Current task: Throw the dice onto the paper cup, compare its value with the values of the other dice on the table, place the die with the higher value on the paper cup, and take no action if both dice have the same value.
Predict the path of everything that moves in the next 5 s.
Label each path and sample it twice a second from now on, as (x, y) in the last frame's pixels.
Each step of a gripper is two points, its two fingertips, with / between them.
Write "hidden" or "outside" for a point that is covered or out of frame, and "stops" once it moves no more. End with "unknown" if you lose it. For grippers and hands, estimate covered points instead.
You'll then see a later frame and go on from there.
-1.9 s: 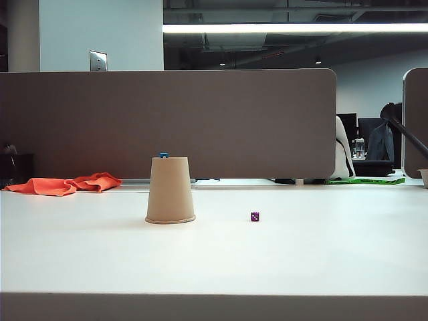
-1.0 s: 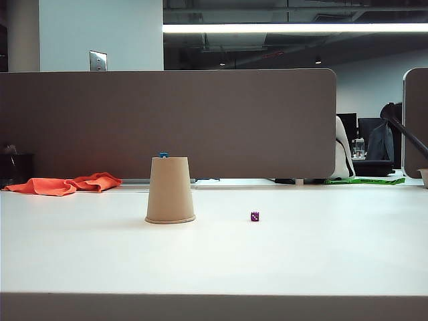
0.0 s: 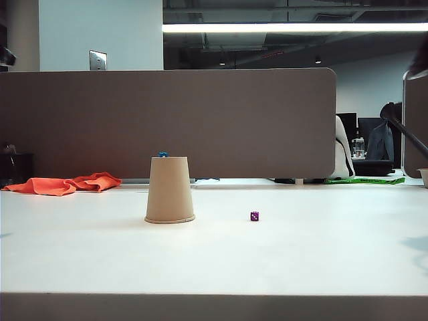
blue die: (163, 156) (163, 156) (163, 156) (163, 156) (164, 156) (165, 156) (166, 156) (167, 156) hidden hidden (163, 138)
robot's left gripper: (6, 58)/(6, 58) (118, 102)/(118, 102) (135, 109)/(135, 110) (156, 133)/(162, 137) (157, 151)/(162, 156) (158, 151)/(162, 155) (158, 149)/(163, 154) (159, 144)/(166, 149) (164, 150)/(171, 154) (166, 152)/(169, 154) (164, 123)/(167, 124)
robot's right gripper: (408, 67)/(410, 67) (347, 96)/(349, 97) (342, 90)/(344, 90) (343, 95)/(345, 96) stops

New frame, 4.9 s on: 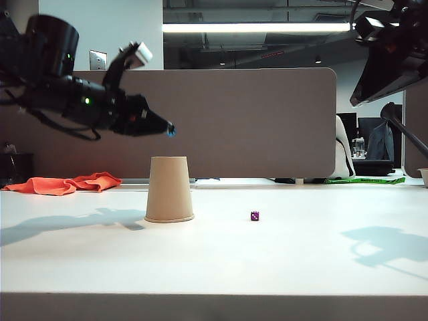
blue die: (171, 133) (111, 168) (96, 197) (86, 201) (81, 199) stops
robot's left gripper: (168, 128)/(171, 129) (105, 157)/(110, 158) (91, 172)/(99, 174) (84, 173)/(95, 175) (31, 131)/(44, 135) (32, 152)/(42, 154) (47, 154)/(48, 154) (35, 139)/(36, 139) (22, 131)/(23, 131) (22, 130)/(23, 130) (24, 127)/(25, 127)
robot's right gripper: (342, 98)/(344, 99) (342, 98)/(344, 99) (342, 98)/(344, 99) (342, 98)/(344, 99) (342, 98)/(344, 99) (342, 98)/(344, 99) (329, 91)/(331, 91) (304, 117)/(306, 117) (276, 119)/(282, 120) (258, 145)/(270, 147) (257, 162)/(269, 161)

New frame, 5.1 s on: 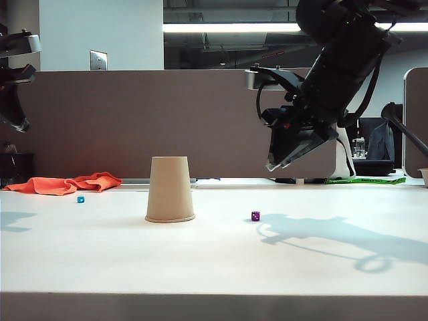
robot's right gripper: (255, 164)/(267, 163) (248, 185)/(260, 180) (240, 162)/(259, 165) (237, 190)/(262, 193) (236, 193)/(262, 194) (233, 200)/(258, 200) (224, 192)/(249, 193) (221, 207)/(246, 208) (218, 203)/(243, 204) (219, 209)/(244, 209) (223, 208)/(247, 207)

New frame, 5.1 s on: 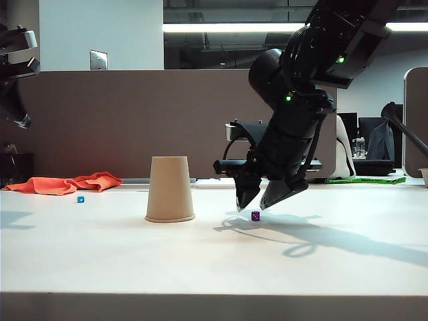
purple die: (255, 216) (255, 216) (254, 216) (253, 217) (251, 217) (249, 217) (237, 219) (233, 220) (232, 220) (229, 210) (220, 181)
robot's right gripper: (223, 208)/(247, 207) (223, 213)/(247, 213) (219, 216)/(243, 216) (219, 218)/(243, 219) (220, 220)/(240, 221) (218, 219)/(238, 220) (205, 220)/(226, 221) (207, 221)/(220, 221) (210, 221)/(219, 222) (209, 219)/(217, 219) (200, 184)/(207, 185)

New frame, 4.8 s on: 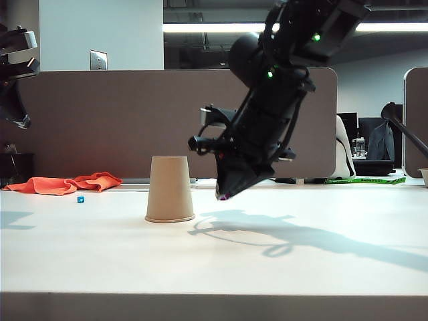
purple die: (223, 196) (216, 163) (205, 137) (186, 128) (172, 130) (168, 137) (167, 141) (167, 148) (169, 154) (171, 156) (172, 156)
robot's right gripper: (203, 200)/(211, 200) (195, 162)/(202, 163) (189, 132)/(197, 133) (149, 117)/(158, 119) (150, 120)/(158, 122) (145, 134)/(154, 135) (144, 133)/(152, 133) (144, 141)/(152, 142) (147, 147)/(155, 148) (148, 152)/(156, 153) (145, 153)/(159, 153)

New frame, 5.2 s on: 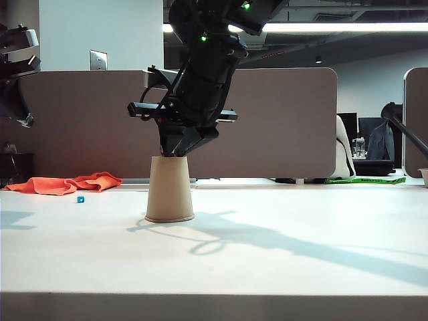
robot's left gripper: (29, 123)/(30, 122) (29, 122)/(30, 122) (29, 122)/(30, 122) (24, 77)/(25, 77) outside outside outside outside outside outside outside
robot's right gripper: (145, 153)/(159, 153) (147, 126)/(160, 128) (164, 89)/(165, 89) (231, 35)/(233, 35) (269, 30)/(271, 30) (376, 41)/(378, 41) outside outside outside outside outside

